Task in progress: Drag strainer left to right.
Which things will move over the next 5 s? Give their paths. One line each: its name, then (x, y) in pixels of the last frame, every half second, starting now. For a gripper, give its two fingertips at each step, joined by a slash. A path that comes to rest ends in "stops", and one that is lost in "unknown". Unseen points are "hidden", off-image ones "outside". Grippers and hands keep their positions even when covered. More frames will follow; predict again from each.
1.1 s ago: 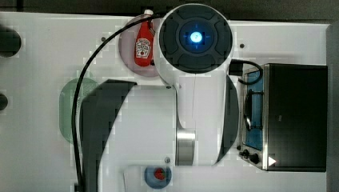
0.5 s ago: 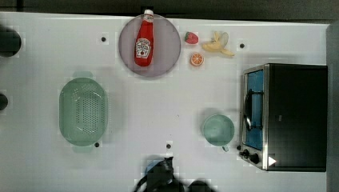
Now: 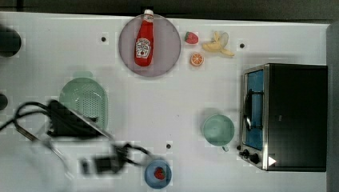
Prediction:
green oval strainer: (83, 112) (83, 112) (83, 112) (83, 113) (83, 114) (88, 114) (105, 114) (124, 113) (139, 113) (154, 113) (170, 112)
gripper: (118, 149)/(86, 125) (85, 147)/(69, 125) (79, 138)/(72, 114) (94, 133)/(92, 112) (93, 132)/(91, 111) (103, 127)/(102, 105) (122, 128)/(123, 107) (139, 124)/(139, 103) (150, 125)/(152, 104) (169, 125)/(169, 103) (184, 125)/(184, 104)

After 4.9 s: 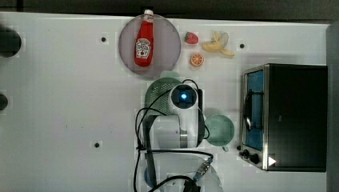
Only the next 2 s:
green oval strainer: (167, 111) (177, 113) stops
gripper: (179, 124)/(180, 103) (191, 125)/(192, 105) (193, 125)/(189, 104) (193, 120)/(184, 94) (198, 128)/(179, 96)

